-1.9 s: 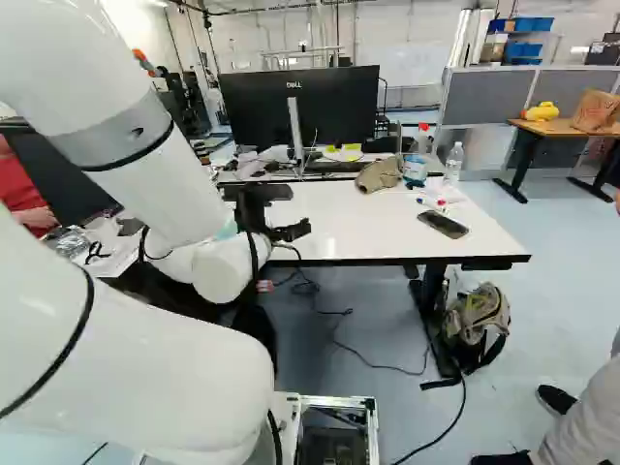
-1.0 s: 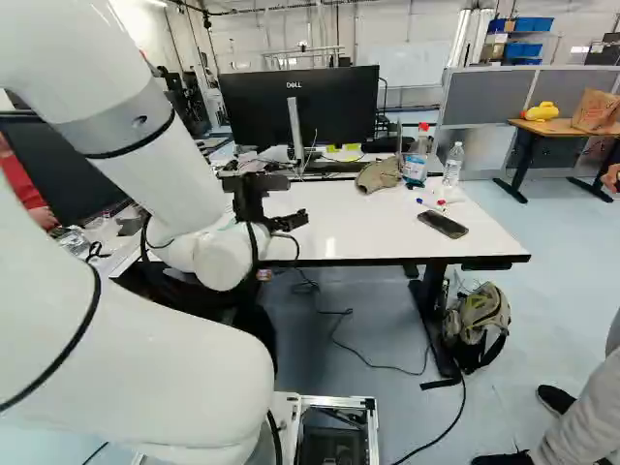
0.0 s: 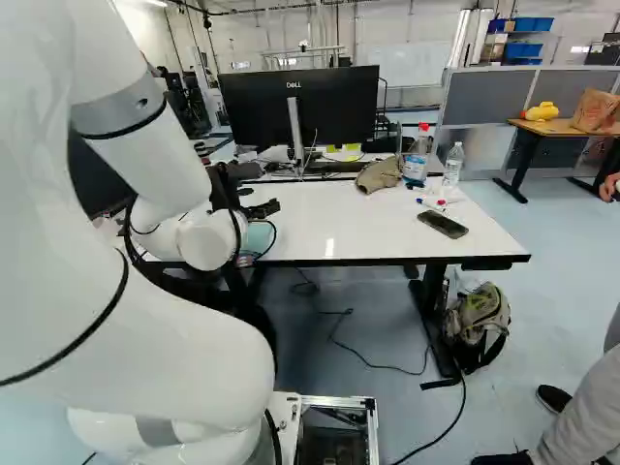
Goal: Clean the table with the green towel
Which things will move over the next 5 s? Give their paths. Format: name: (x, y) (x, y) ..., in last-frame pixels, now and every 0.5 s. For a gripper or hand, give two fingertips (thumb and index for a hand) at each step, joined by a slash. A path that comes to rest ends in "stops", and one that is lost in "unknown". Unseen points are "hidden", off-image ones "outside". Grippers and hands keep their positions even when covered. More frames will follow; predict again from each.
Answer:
green towel: (238, 238) (238, 238) (238, 238) (237, 238) (235, 238) (235, 238) (236, 236) (232, 225) (220, 218) (204, 214) (191, 223)
black robot gripper: (220, 220)/(255, 216) (219, 225)/(255, 223) (219, 229)/(255, 230) (218, 234)/(253, 235) (223, 237)/(245, 237) (230, 237)/(238, 237) (231, 229)/(238, 229) (228, 218)/(235, 218) (217, 211)/(224, 211) (201, 206)/(208, 206) (188, 215)/(195, 215)

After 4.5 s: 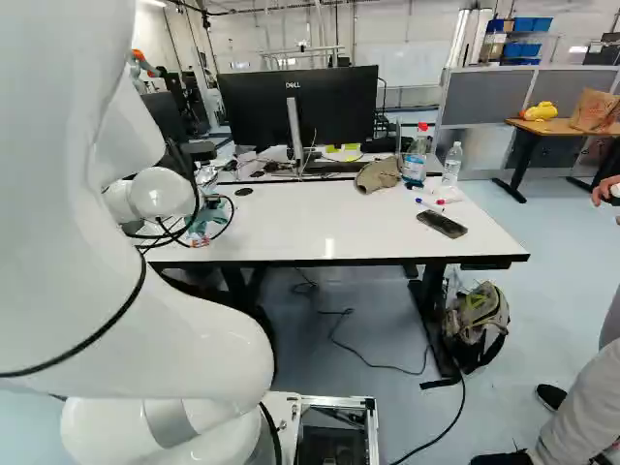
green towel: (204, 214) (191, 223) (178, 232) (173, 243) (174, 248) (176, 249) (179, 250) (186, 248) (192, 241) (187, 234) (174, 239)
black robot gripper: (201, 206)/(208, 206) (188, 215)/(195, 215) (175, 223)/(182, 223) (171, 236)/(178, 236) (173, 243)/(179, 243) (174, 245)/(181, 245) (177, 246)/(184, 246) (184, 243)/(190, 243) (189, 236)/(196, 235) (182, 231)/(189, 230) (170, 236)/(177, 235)
human hand on the right: (607, 188)/(597, 205) (609, 190)/(600, 208) (611, 193)/(603, 211) stops

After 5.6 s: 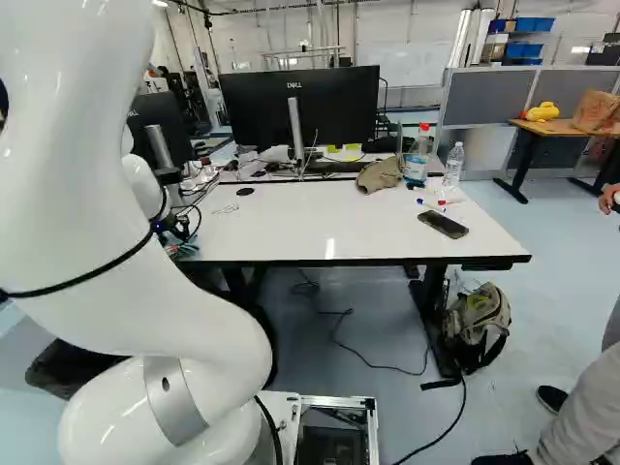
green towel: (174, 248) (188, 245) (186, 240) (185, 235) (177, 236) (166, 243) (165, 249) (174, 253) (184, 252) (198, 244) (215, 233)
black robot gripper: (171, 244)/(178, 243) (185, 241)/(192, 240) (183, 236)/(189, 235) (180, 232)/(187, 231) (172, 232)/(179, 231) (162, 239)/(169, 238) (162, 246)/(169, 245) (172, 249)/(179, 248) (184, 246)/(191, 245) (198, 237)/(205, 236) (216, 225)/(223, 224)

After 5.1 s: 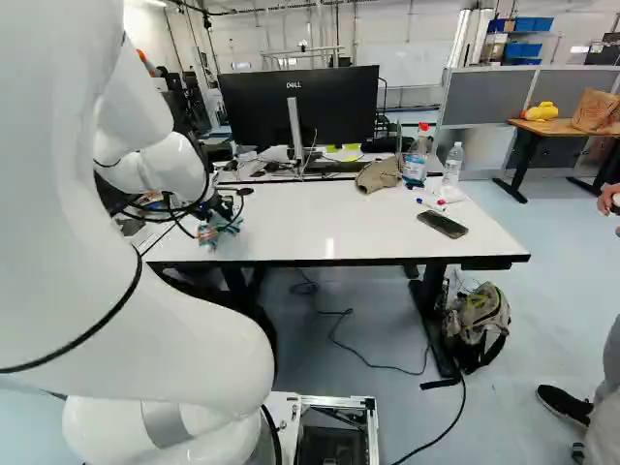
green towel: (219, 231) (227, 229) (232, 223) (233, 210) (232, 201) (230, 197) (227, 193) (227, 194) (230, 200) (231, 203) (231, 205)
black robot gripper: (220, 223)/(227, 222) (228, 221)/(235, 220) (233, 215)/(239, 214) (233, 203)/(240, 202) (232, 194)/(239, 193) (229, 189)/(236, 188) (226, 185)/(233, 184) (226, 186)/(233, 185) (229, 193)/(236, 192) (231, 198)/(238, 197) (231, 200)/(238, 199)
human hand on the right: (612, 195)/(605, 214) (614, 232)/(609, 254) (615, 255)/(611, 278) outside outside (618, 210)/(616, 229) (617, 202)/(614, 221) (616, 202)/(613, 219) (618, 205)/(617, 221) outside outside

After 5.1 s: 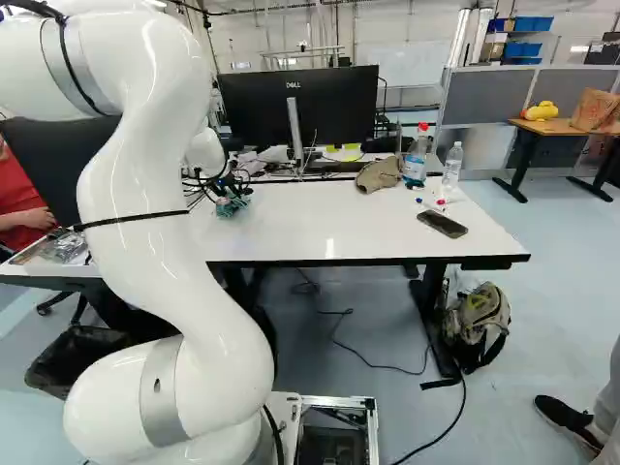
green towel: (232, 205) (232, 208) (232, 209) (233, 208) (231, 204) (220, 207) (213, 213) (219, 213) (233, 209) (238, 204) (229, 204)
black robot gripper: (232, 201)/(238, 200) (232, 203)/(238, 202) (232, 204)/(239, 203) (233, 203)/(239, 202) (230, 200)/(236, 199) (218, 202)/(225, 202) (212, 207)/(219, 206) (220, 207)/(227, 206) (233, 203)/(240, 202) (237, 198)/(244, 197) (228, 198)/(235, 197)

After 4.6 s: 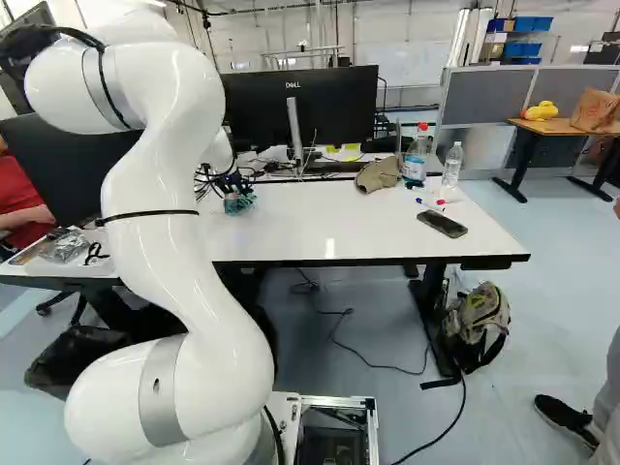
green towel: (238, 202) (227, 204) (215, 208) (206, 213) (209, 217) (218, 217) (223, 212) (227, 209) (235, 212) (239, 214) (238, 203)
black robot gripper: (237, 197)/(244, 196) (226, 199)/(232, 198) (215, 202)/(221, 202) (206, 207)/(213, 206) (209, 210)/(216, 209) (219, 210)/(226, 209) (224, 204)/(231, 203) (228, 201)/(234, 200) (237, 205)/(243, 204) (241, 206)/(248, 205) (239, 196)/(246, 195)

